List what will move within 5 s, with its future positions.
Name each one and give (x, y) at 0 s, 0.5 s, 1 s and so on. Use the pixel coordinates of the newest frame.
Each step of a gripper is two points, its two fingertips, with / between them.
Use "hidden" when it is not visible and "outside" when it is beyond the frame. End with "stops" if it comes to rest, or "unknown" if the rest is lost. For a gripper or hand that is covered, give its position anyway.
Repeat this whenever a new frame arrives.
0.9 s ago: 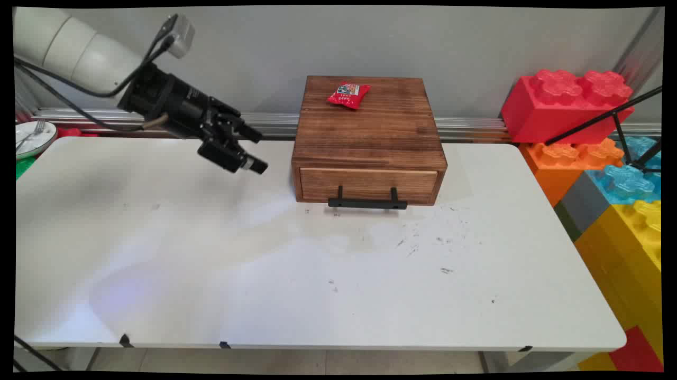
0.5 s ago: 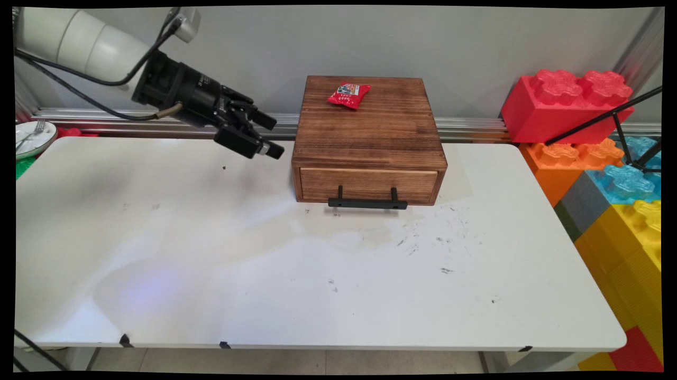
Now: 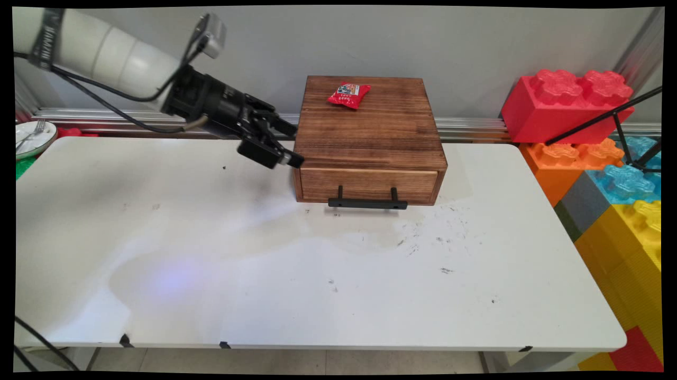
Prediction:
black robot gripper: (301, 163)/(296, 132) (328, 183)/(322, 150) (350, 198)/(343, 164) (361, 207)/(356, 173) (369, 212)/(363, 178) (367, 216)/(363, 183) (370, 221)/(367, 188) (371, 226)/(368, 192) (371, 231)/(368, 196) (371, 235)/(368, 200) (373, 242)/(370, 206)

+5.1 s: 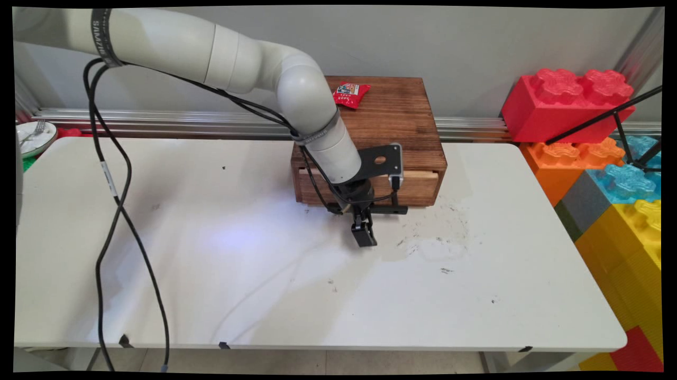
wooden drawer with black handle: (367, 149) (368, 159) (368, 171) (369, 181) (370, 190) (370, 197) (371, 202) (371, 208) (372, 213) (372, 219) (373, 223)
green and orange snack packet: hidden hidden hidden (366, 175) (367, 184) (367, 190) (367, 195) (368, 200) (368, 204) (368, 208) (368, 212)
blue box: hidden hidden (368, 193) (369, 205) (370, 214) (370, 221) (371, 227) (371, 233) (371, 239) (372, 245) (372, 250)
black robot gripper: (373, 243)/(370, 207) (374, 258)/(371, 221) (376, 278)/(371, 240) (376, 294)/(372, 255) (377, 310)/(372, 268) (375, 322)/(370, 278) (374, 332)/(368, 286) (372, 342)/(366, 294) (372, 353)/(367, 302) (375, 361)/(369, 310) (376, 368)/(369, 316)

